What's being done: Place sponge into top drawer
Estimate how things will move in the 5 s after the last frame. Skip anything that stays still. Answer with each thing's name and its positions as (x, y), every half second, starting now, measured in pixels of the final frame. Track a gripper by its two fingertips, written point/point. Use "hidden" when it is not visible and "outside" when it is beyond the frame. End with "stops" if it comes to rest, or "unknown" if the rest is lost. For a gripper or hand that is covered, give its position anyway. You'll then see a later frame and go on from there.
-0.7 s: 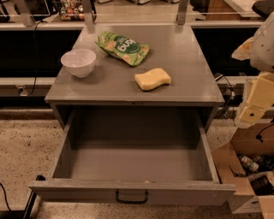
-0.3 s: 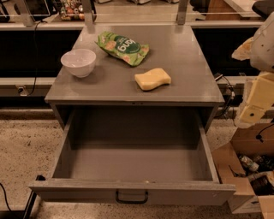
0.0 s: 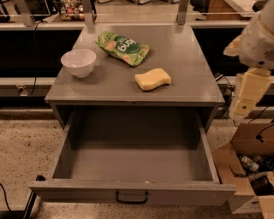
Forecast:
yellow sponge: (153, 79) (153, 79) (153, 79) (153, 79) (153, 79) (153, 80) (154, 80) (158, 79) (171, 89) (179, 98) (165, 116)
robot gripper: (234, 119)/(225, 53) (210, 99)/(192, 48) (187, 93)/(168, 53) (170, 93)/(152, 62) (163, 95)/(148, 69) (157, 92)/(147, 74) (156, 90)/(150, 76) (158, 89)/(155, 75) (168, 101)/(167, 84) (176, 112)/(175, 92) (162, 129)/(162, 111)

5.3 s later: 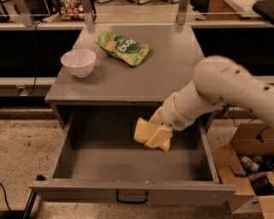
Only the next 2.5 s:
yellow sponge: (152, 134) (147, 147) (147, 151) (148, 158) (150, 162) (150, 160)
robot gripper: (149, 146)/(150, 130) (144, 158)/(145, 144) (144, 162)/(145, 147) (146, 168)/(147, 155) (147, 172)/(149, 159) (147, 172)/(149, 156)

